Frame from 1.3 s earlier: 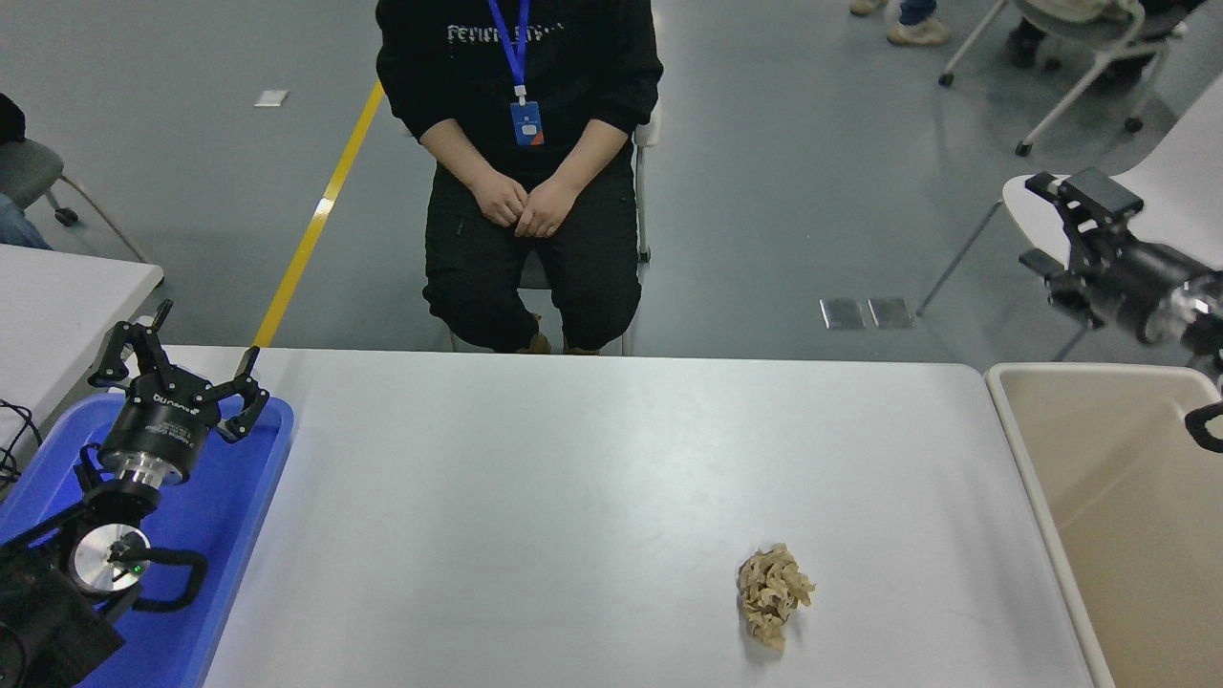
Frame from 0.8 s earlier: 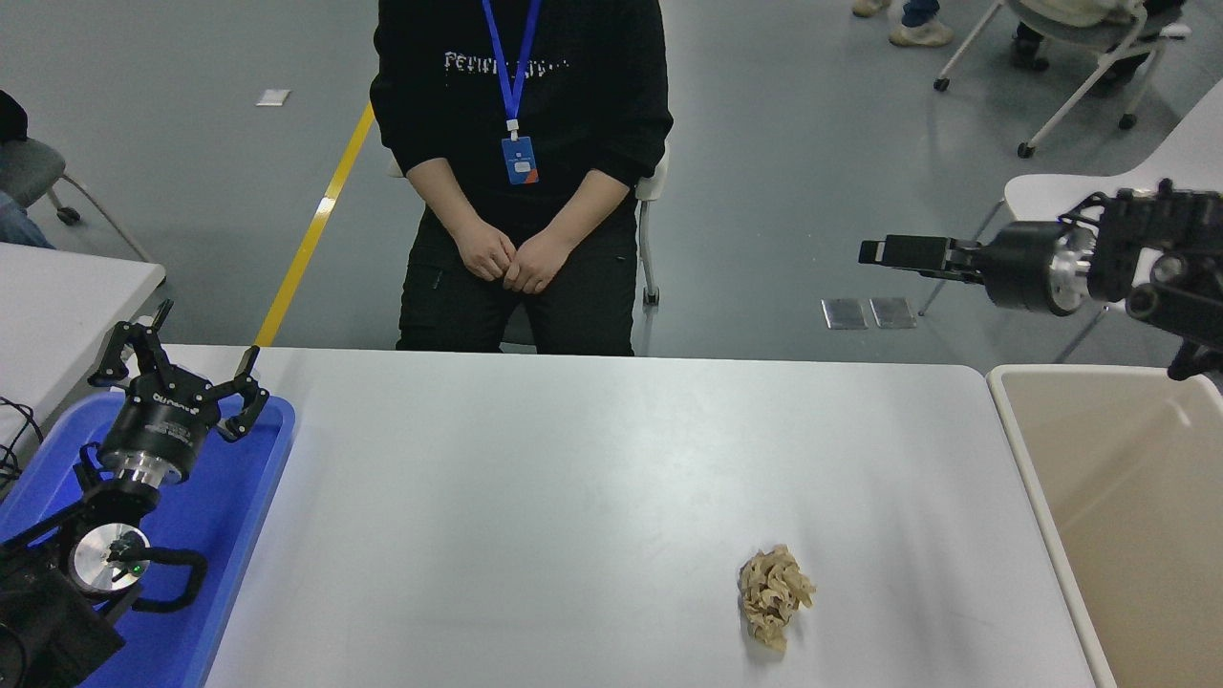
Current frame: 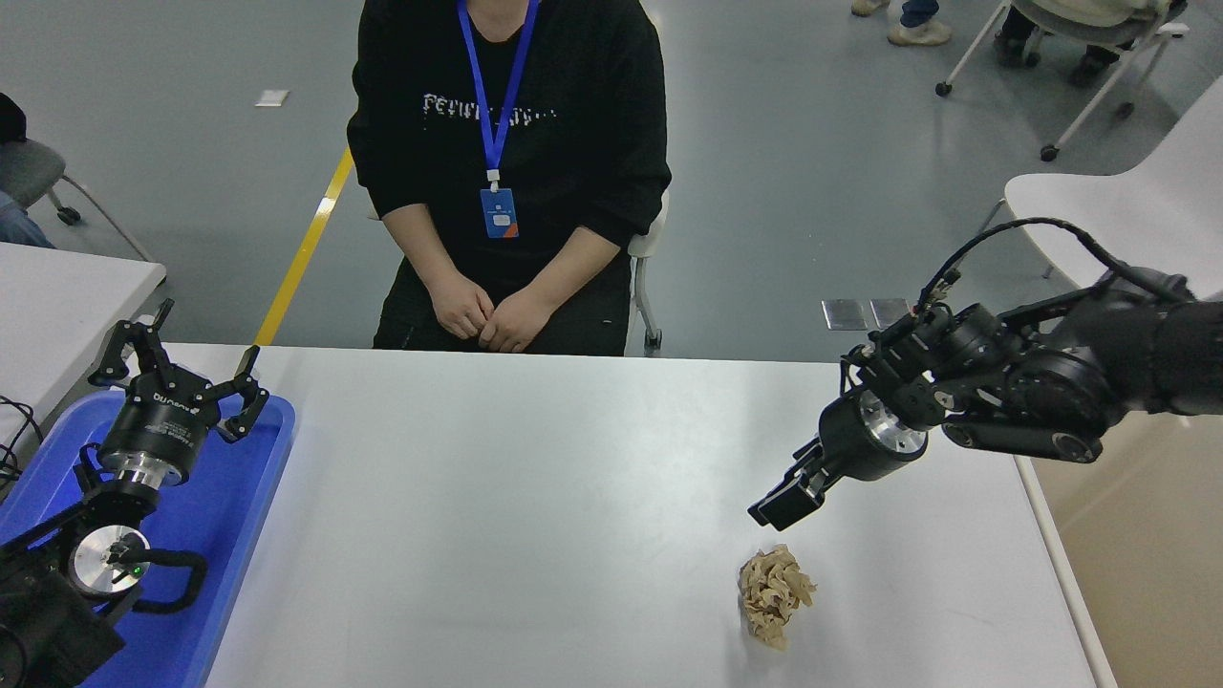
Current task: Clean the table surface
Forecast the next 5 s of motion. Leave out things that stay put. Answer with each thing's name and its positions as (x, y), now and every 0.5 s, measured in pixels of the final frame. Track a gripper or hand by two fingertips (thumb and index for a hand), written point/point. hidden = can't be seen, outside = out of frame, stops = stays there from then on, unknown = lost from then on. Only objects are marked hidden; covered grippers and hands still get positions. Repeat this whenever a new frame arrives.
crumpled brown paper: (774, 594) (774, 594) (774, 594) (771, 594) (767, 581) (749, 550) (673, 451) (636, 290) (746, 149) (981, 124) (1203, 212)
left hand: (491, 312)/(483, 333) (485, 317)/(478, 339) (516, 282)/(508, 303) (584, 227)/(576, 246) (641, 191)/(634, 210) (686, 164)/(679, 183) (702, 153)/(694, 172) (700, 154)/(692, 174) (696, 157)/(688, 176) outside outside
right hand: (491, 319)/(480, 344) (486, 328)/(474, 349) (514, 296)/(501, 317) (580, 245)/(568, 264) (637, 208)/(626, 226) (682, 179)/(671, 196) (698, 169)/(686, 187) (701, 169)/(689, 187) (699, 108)/(687, 126) (692, 14)/(679, 32) (694, 17)/(680, 34)
robot's right gripper: (754, 525)/(792, 473) (743, 594)/(779, 540) (750, 616)/(787, 565) (751, 618)/(791, 571) (774, 594)/(774, 594) (761, 561)/(761, 561) (659, 449)/(659, 449) (620, 284)/(620, 284) (753, 109)/(753, 109) (1020, 116)/(1020, 116) outside

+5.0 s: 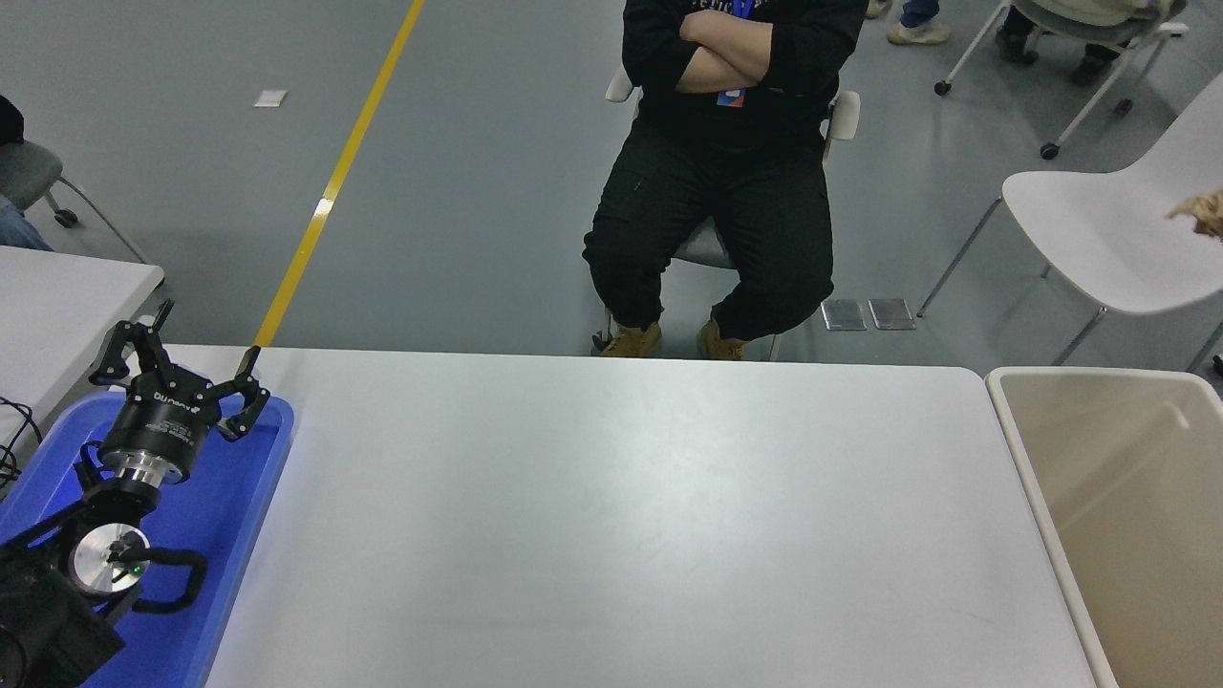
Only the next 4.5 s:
crumpled brown paper: (1208, 214) hidden (1210, 495) (1197, 532) (1198, 531) hidden hidden hidden hidden hidden
right hand: (694, 17)/(680, 34) (701, 24)/(687, 41) (701, 27)/(688, 44) (700, 27)/(686, 44) (699, 25)/(686, 42) (707, 24)/(694, 41) (723, 23)/(711, 41) (739, 20)/(727, 37) stops
robot's right gripper: outside outside outside (1208, 537)/(1214, 543) (1205, 486)/outside outside outside outside (1168, 110)/(1093, 183) (1067, 250)/(1008, 307)

